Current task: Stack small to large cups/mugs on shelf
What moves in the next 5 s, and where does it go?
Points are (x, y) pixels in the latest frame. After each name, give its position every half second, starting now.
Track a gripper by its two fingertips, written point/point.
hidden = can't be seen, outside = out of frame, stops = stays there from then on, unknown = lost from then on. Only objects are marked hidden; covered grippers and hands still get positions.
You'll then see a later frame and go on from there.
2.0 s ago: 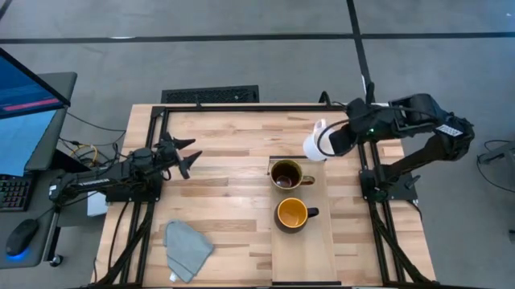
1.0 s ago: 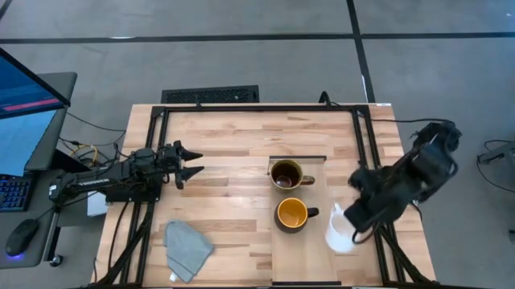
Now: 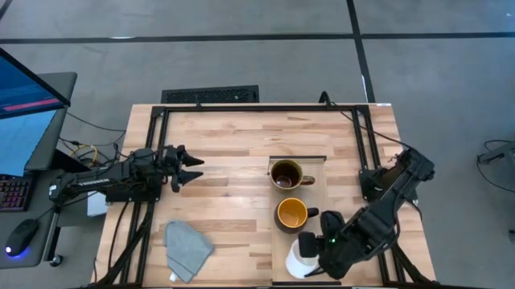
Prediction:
robot's right gripper: (317, 251)/(317, 251) (321, 248)/(321, 248) (319, 250)/(321, 250) (319, 251)/(322, 251) (315, 253)/(323, 254) (310, 260)/(319, 260) (305, 265)/(314, 265) (315, 254)/(324, 254) (311, 261)/(319, 259) (305, 268)/(313, 267) (307, 258)/(316, 257)

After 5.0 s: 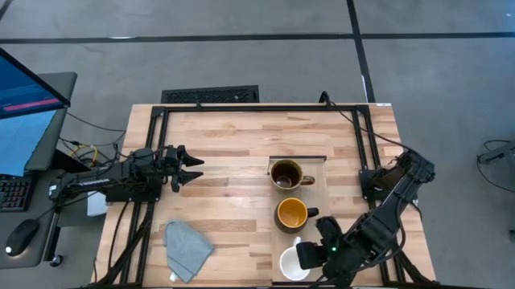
robot's right gripper: (307, 258)/(316, 257) (315, 248)/(323, 246) (326, 237)/(328, 227) (319, 259)/(318, 247) (332, 251)/(330, 241) (315, 218)/(313, 211) (322, 234)/(319, 227) (309, 238)/(305, 231) (310, 236)/(304, 230) (301, 234)/(296, 229) (303, 242)/(298, 237)

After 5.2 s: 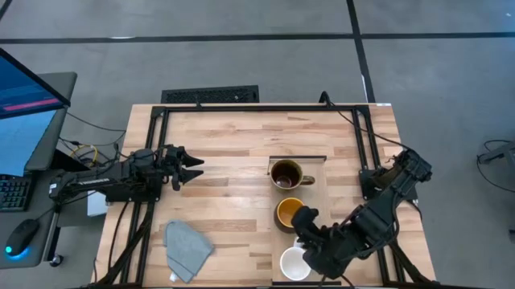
robot's right gripper: (302, 245)/(297, 240) (304, 246)/(298, 237) (309, 252)/(300, 240) (312, 255)/(303, 244) (312, 257)/(303, 245) (310, 256)/(302, 246) (310, 254)/(303, 245) (311, 254)/(302, 244) (312, 256)/(302, 242) stops

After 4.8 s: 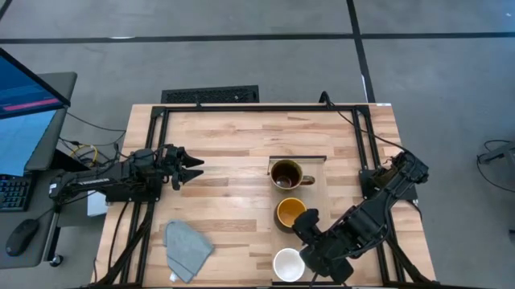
white mug: (290, 263) (290, 263) (290, 263) (290, 262) (291, 259) (293, 257) (295, 254) stops
robot's right gripper: (314, 259)/(304, 245) (310, 260)/(301, 245) (309, 257)/(303, 250) (307, 255)/(304, 251) (309, 253)/(307, 248) (312, 249)/(310, 245) stops

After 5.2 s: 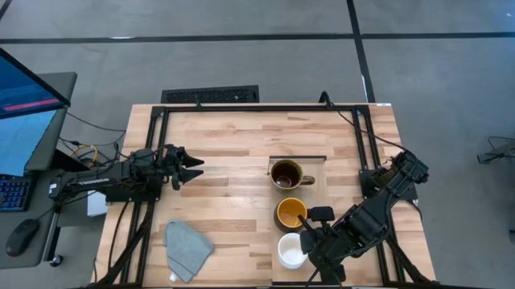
robot's right gripper: (314, 252)/(313, 246) (314, 255)/(313, 245) (312, 258)/(310, 247) (310, 258)/(307, 246) (310, 258)/(308, 246) (311, 258)/(309, 245) (313, 256)/(311, 243) (319, 252)/(316, 238) (326, 217)/(323, 202) (350, 194)/(345, 179) (334, 199)/(331, 185)

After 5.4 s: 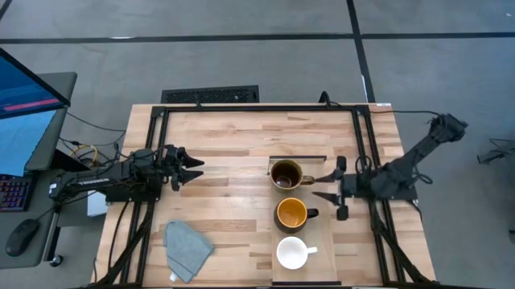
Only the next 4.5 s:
robot's right gripper: (313, 192)/(313, 180) (308, 215)/(305, 203) (323, 209)/(319, 196) (327, 195)/(325, 183) (328, 185)/(327, 174) (328, 186)/(326, 175) (334, 202)/(330, 191) (338, 203)/(333, 192) (333, 195)/(330, 184) (326, 170)/(327, 159)

